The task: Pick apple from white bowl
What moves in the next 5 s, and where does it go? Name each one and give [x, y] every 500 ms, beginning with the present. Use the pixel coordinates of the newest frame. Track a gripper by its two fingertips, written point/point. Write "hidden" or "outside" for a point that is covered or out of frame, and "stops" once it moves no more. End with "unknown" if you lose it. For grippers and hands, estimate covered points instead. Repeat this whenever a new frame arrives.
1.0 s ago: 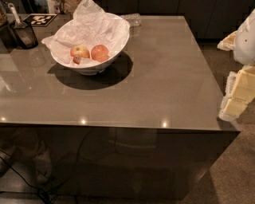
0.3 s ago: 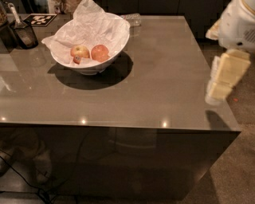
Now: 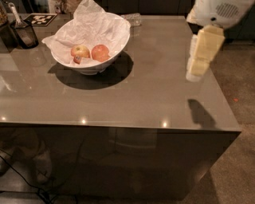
robot gripper with yellow fingers: [192, 80]/[190, 69] [169, 58]/[166, 47] [161, 52]/[159, 41] [146, 48]/[144, 38] [132, 43]/[131, 34] [120, 45]/[119, 36] [108, 46]/[108, 37] [99, 47]/[99, 38] [96, 48]/[97, 39] [96, 52]/[97, 43] [96, 55]/[97, 45]

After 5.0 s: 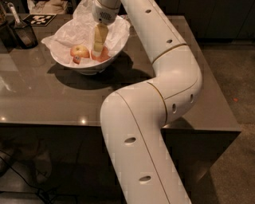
robot gripper with yellow fingers: [96, 55]/[97, 45] [97, 58]/[98, 48] [98, 61]/[99, 50] [98, 60]/[99, 50] [97, 57]/[98, 49] [97, 59]/[98, 49] [98, 63]/[99, 50] stops

